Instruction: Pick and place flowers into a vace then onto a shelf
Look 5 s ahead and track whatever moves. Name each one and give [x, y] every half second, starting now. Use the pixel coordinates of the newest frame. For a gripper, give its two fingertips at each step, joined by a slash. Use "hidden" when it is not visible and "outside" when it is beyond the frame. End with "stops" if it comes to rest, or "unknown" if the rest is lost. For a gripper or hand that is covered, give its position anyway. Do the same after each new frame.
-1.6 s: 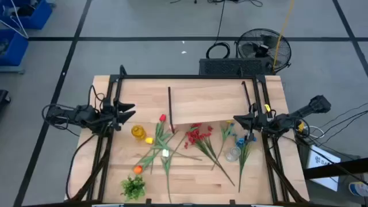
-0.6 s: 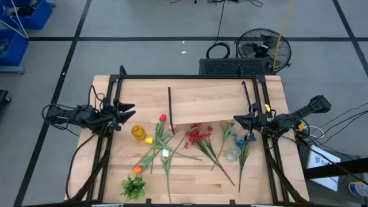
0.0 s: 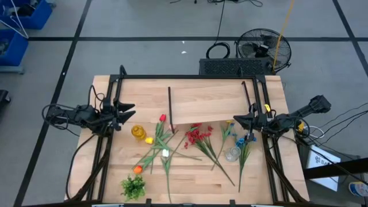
amber glass vase: [139, 133] [139, 133] [139, 133] [139, 133] [139, 133] [139, 133] [139, 133] [139, 133] [145, 126] [153, 119] [161, 111]
robot's left gripper: [135, 105]/[136, 112] [135, 105]/[136, 112] [134, 103]/[135, 110] [125, 92]/[124, 96] [123, 92]/[119, 97] [134, 111]/[136, 119] [131, 125]/[133, 128] [133, 125]/[135, 129] [134, 126]/[136, 130] [136, 122]/[136, 123] [161, 102]/[161, 104]
robot's right gripper: [233, 118]/[233, 118] [233, 118]/[233, 118] [235, 116]/[235, 116] [238, 113]/[238, 112] [247, 105]/[247, 105] [223, 119]/[223, 119] [216, 119]/[216, 113] [215, 118]/[216, 111] stops

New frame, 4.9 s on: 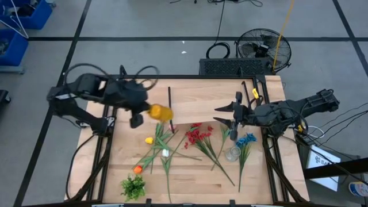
amber glass vase: [159, 112] [168, 108] [178, 105] stops
clear glass vase: [232, 154] [232, 154] [232, 154] [232, 154] [232, 154] [232, 154] [232, 154] [232, 154] [231, 149] [223, 122] [231, 108]
robot's left gripper: [154, 105]/[154, 106] [173, 98]/[173, 100] [175, 97]/[175, 101] [175, 93]/[174, 99] [177, 91]/[176, 98] [168, 82]/[169, 90] [148, 78]/[151, 86] [153, 83]/[155, 91] [155, 85]/[156, 93] [155, 84]/[156, 93] [157, 81]/[159, 89]
robot's right gripper: [213, 117]/[215, 110] [213, 116]/[215, 109] [214, 116]/[215, 110] [215, 117]/[216, 110] [215, 117]/[216, 110] [218, 132]/[218, 125] [238, 154]/[238, 148] [235, 153]/[235, 147] [237, 149]/[237, 148] [233, 120]/[233, 120] [242, 104]/[243, 104]

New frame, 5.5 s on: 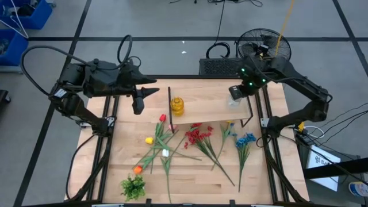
robot's left gripper: [157, 81]/[160, 89] [157, 81]/[160, 89] [157, 81]/[159, 89] [157, 81]/[160, 89] [148, 99]/[151, 105] [150, 103]/[153, 110] [151, 107]/[154, 113] [151, 107]/[154, 113] stops
robot's right gripper: [237, 96]/[238, 96] [236, 95]/[238, 94] [236, 93]/[239, 91] [240, 92]/[243, 90] [251, 109]/[252, 108] [255, 131]/[259, 129] [240, 156]/[244, 155] [240, 165]/[242, 164] [236, 165]/[238, 163] [244, 158]/[246, 155] [241, 153]/[245, 151]

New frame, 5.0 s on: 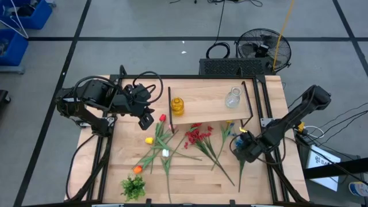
blue flower bunch: [242, 152] [229, 151] [217, 149] [257, 71] [260, 60] [250, 70] [244, 77] [243, 80] [244, 84] [244, 87] [244, 87]
robot's left gripper: [151, 104]/[154, 110] [151, 105]/[155, 110] [151, 105]/[155, 110] [152, 105]/[156, 110] [154, 104]/[157, 110] [154, 104]/[157, 110] [153, 105]/[157, 111] [150, 106]/[154, 112] [150, 106]/[154, 112] [150, 106]/[154, 111] [139, 124]/[144, 128]
robot's right gripper: [241, 153]/[245, 151] [241, 155]/[242, 155] [221, 157]/[221, 157] [250, 80]/[250, 80] [253, 68]/[253, 68] [245, 75]/[246, 75] [240, 80]/[243, 78] [241, 81]/[247, 78] [243, 77]/[254, 72] [244, 73]/[254, 66] [254, 96]/[259, 82]

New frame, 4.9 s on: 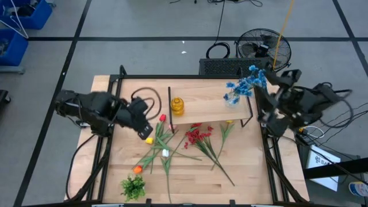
red tulip: [158, 136] [158, 136] [158, 136] [158, 136] [158, 135] [154, 121] [151, 106] [156, 91] [167, 79] [171, 78] [175, 77]
yellow tulip: [167, 147] [167, 147] [167, 147] [167, 147] [167, 147] [164, 140] [153, 141] [143, 149] [143, 154] stops
orange tulip: [152, 156] [152, 156] [152, 156] [152, 156] [153, 157] [156, 159] [159, 160] stops
robot's left gripper: [144, 120]/[148, 125] [143, 137]/[148, 139] [153, 130]/[158, 132] [155, 127]/[160, 129] [159, 130]/[159, 130] [157, 118]/[157, 118] [143, 97]/[143, 97] [152, 84]/[152, 84] [167, 73]/[167, 73] [176, 75]/[176, 75] [173, 71]/[173, 71]
robot's right gripper: [256, 84]/[263, 72] [232, 132]/[235, 118] [228, 166]/[227, 156] [219, 162]/[220, 154] [210, 149]/[211, 142] [209, 147]/[210, 140] [207, 147]/[209, 140] [205, 145]/[207, 138] stops

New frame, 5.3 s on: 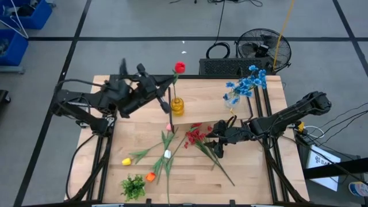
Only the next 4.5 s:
red tulip: [177, 76] [180, 83] [185, 92] stops
red flower bunch: [204, 146] [204, 146] [204, 146] [204, 146] [203, 147] [202, 147] [201, 147] [204, 143] [220, 130] [236, 117]
robot's left gripper: [176, 75]/[176, 75] [176, 77]/[179, 80] [173, 81]/[178, 89] [148, 121]/[151, 127] [147, 129]/[151, 133] stops
robot's right gripper: [204, 144]/[206, 137] [204, 144]/[206, 137] [204, 144]/[206, 137] [205, 144]/[207, 137] [208, 153]/[211, 147] [208, 154]/[210, 149] [207, 153]/[207, 153] [220, 137]/[220, 137] [237, 111]/[237, 111] [243, 105]/[243, 105]

